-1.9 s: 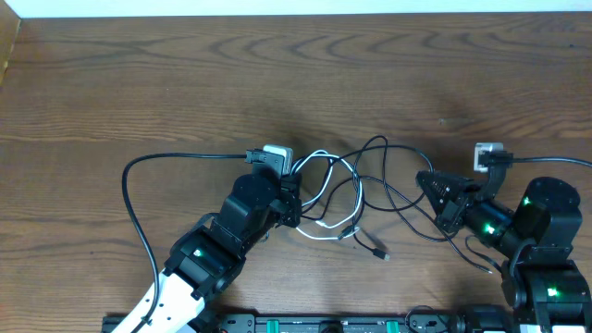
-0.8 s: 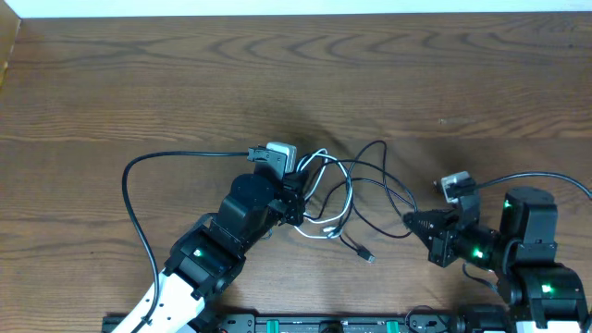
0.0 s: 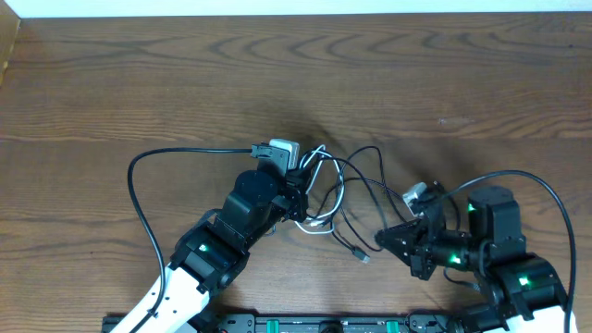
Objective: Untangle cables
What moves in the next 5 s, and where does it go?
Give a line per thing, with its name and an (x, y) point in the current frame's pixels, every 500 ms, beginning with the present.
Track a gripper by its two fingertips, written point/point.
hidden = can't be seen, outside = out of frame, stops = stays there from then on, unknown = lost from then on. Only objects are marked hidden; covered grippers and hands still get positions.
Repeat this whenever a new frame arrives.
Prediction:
white cable: (320, 188) (314, 185) (314, 186) (317, 184) (326, 180) (336, 181) (343, 185) (350, 192) (348, 192) (346, 191) (343, 191)
black cable: (357, 198) (352, 197) (353, 196) (354, 195) (358, 194) (360, 194) (365, 195) (370, 198) stops
robot's left gripper: (308, 168)/(310, 168) (308, 167)/(310, 168) (307, 170)/(309, 171) (312, 167)/(314, 168) (328, 165)/(330, 166) (343, 170)/(345, 171) (354, 180)/(355, 181) (355, 181)/(356, 183) (354, 182)/(355, 183) (354, 182)/(355, 184) (341, 179)/(342, 180)
robot's right gripper: (376, 238)/(377, 236) (356, 240)/(373, 226) (354, 203)/(372, 194) (368, 188)/(390, 192) (352, 192)/(371, 196) (341, 195)/(358, 196) (346, 190)/(363, 192) (374, 199)/(393, 205) (391, 203)/(404, 209) (384, 206)/(400, 211) (376, 206)/(396, 211)

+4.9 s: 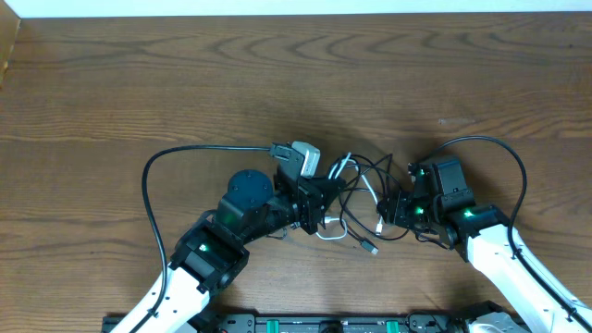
white cable: (345, 191) (332, 191) (334, 198) (344, 209) (347, 218) (348, 209) (353, 191) (360, 178) (357, 183) (354, 188) (350, 196)
black cable: (372, 198) (364, 199) (366, 206) (374, 219) (377, 226) (378, 227) (381, 223) (384, 215) (384, 218) stops
robot's left gripper: (343, 181)/(344, 182) (333, 177)/(335, 178) (338, 180)/(340, 181) (355, 204)/(356, 205) (362, 216)/(363, 218) (359, 207)/(363, 216) (349, 187)/(368, 226) (305, 170)/(339, 195) (302, 168)/(337, 192) (303, 167)/(335, 192) (313, 175)/(338, 204)
robot's right gripper: (378, 206)/(396, 211) (363, 203)/(385, 204) (368, 189)/(392, 182) (366, 189)/(390, 175) (362, 191)/(375, 178) (370, 185)/(370, 185) (385, 181)/(385, 181) (396, 176)/(396, 176) (386, 181)/(386, 181) (375, 190)/(375, 190) (369, 195)/(369, 195)

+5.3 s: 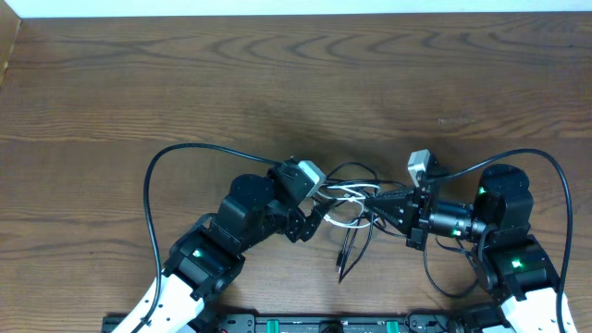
white cable: (346, 202) (344, 204) (341, 205) (339, 200) (338, 197) (337, 197) (338, 199) (339, 199) (339, 199) (337, 197) (331, 189)
robot's left gripper: (309, 172)/(335, 201) (308, 172)/(328, 193) (317, 181)/(319, 183) (321, 180)/(322, 182) (319, 181)/(320, 183) (323, 180)/(324, 181) (323, 181)/(325, 182) (293, 170)/(295, 171) (294, 174)/(295, 175) (320, 188)/(321, 189) (322, 185)/(324, 187)
robot's right gripper: (366, 201)/(366, 201) (365, 209)/(365, 209) (365, 209)/(365, 209) (376, 201)/(378, 199) (378, 202)/(391, 196) (372, 201)/(386, 192) (375, 201)/(375, 201) (381, 193)/(381, 193) (406, 149)/(406, 149) (397, 152)/(429, 146) (372, 181)/(394, 168)

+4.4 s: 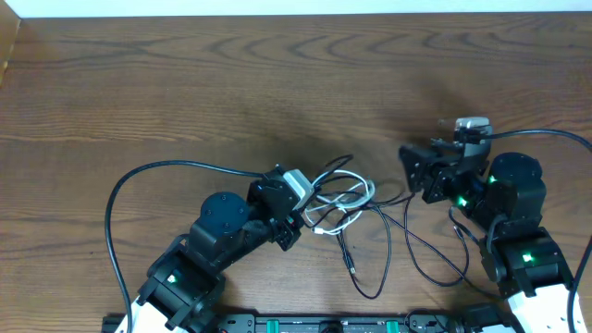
white cable: (339, 199) (333, 191) (327, 182) (329, 181) (332, 180) (334, 180) (332, 179) (329, 177) (326, 178) (323, 178) (320, 176)
black cable: (388, 230) (384, 222) (380, 215) (381, 213) (381, 212) (381, 210) (378, 205) (372, 200) (366, 196) (359, 193) (351, 189)
robot's left gripper: (318, 186)/(320, 187) (322, 188)/(324, 189) (303, 166)/(304, 167) (307, 160)/(309, 161) (315, 166)/(317, 167) (325, 176)/(326, 177) (325, 176)/(326, 178) (326, 176)/(327, 177) (329, 171)/(330, 172) (333, 174)/(334, 175) (333, 174)/(334, 175)
robot's right gripper: (402, 149)/(429, 144) (376, 174)/(400, 160) (364, 203)/(379, 188) (347, 222)/(360, 204) (348, 201)/(364, 193) (350, 188)/(367, 180) (350, 172)/(367, 168) (338, 162)/(354, 159) (331, 166)/(345, 165) (330, 163)/(339, 162) (309, 183)/(332, 176)

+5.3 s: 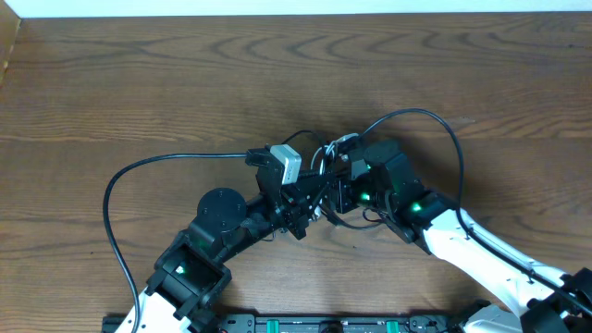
white cable: (322, 176) (325, 177) (321, 171) (318, 165) (311, 162) (304, 165) (305, 172) (289, 176) (291, 174) (317, 167) (332, 169)
black cable: (348, 189) (348, 187) (345, 179) (342, 170) (335, 164) (326, 164) (340, 177) (344, 182) (347, 183) (360, 184) (367, 185)
robot's left gripper: (333, 174)/(334, 175) (332, 176)/(334, 177) (315, 177)/(317, 178) (291, 176)/(293, 176) (275, 176)/(277, 177) (260, 174)/(262, 175) (255, 175)/(257, 175) (254, 175)/(256, 175) (260, 170)/(262, 170) (306, 161)/(308, 161) (329, 163)/(330, 164)
robot's right gripper: (311, 184)/(326, 179) (320, 183)/(320, 183) (331, 171)/(331, 171) (345, 173)/(345, 173) (350, 172)/(350, 172) (350, 172)/(350, 172) (380, 162)/(380, 162) (416, 169)/(423, 171) (407, 170)/(422, 172) (388, 173)/(402, 168) (372, 169)/(382, 159)

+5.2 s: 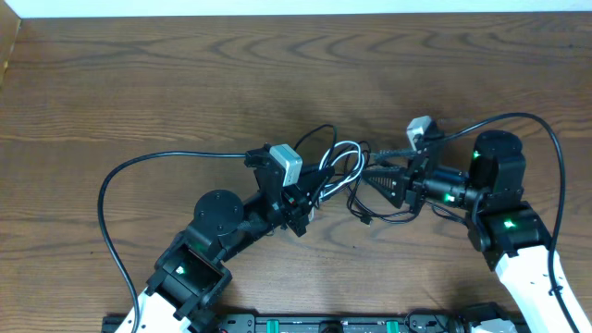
white cable: (338, 170) (344, 183) (343, 185) (353, 172) (359, 171) (361, 176) (360, 177) (360, 178) (362, 178) (387, 157) (404, 138)
black cable: (370, 186) (376, 191) (377, 193) (379, 188) (379, 188) (379, 191) (379, 192) (380, 193) (382, 193) (392, 188) (396, 177)
robot's left gripper: (332, 167)/(333, 168) (343, 182)/(344, 183) (341, 180)/(345, 185) (327, 169)/(339, 181) (308, 169)/(323, 179) (314, 172)/(328, 180) (334, 178)/(351, 197) (346, 176)/(362, 196) (361, 184)/(366, 191) stops
robot's right gripper: (363, 174)/(373, 159) (359, 167)/(366, 157) (366, 160)/(366, 160) (387, 152)/(387, 152) (400, 149)/(400, 149) (398, 151)/(398, 151) (397, 151)/(397, 151) (394, 158)/(394, 158) (393, 160)/(393, 160) (437, 122)/(437, 122) (444, 118)/(444, 118)

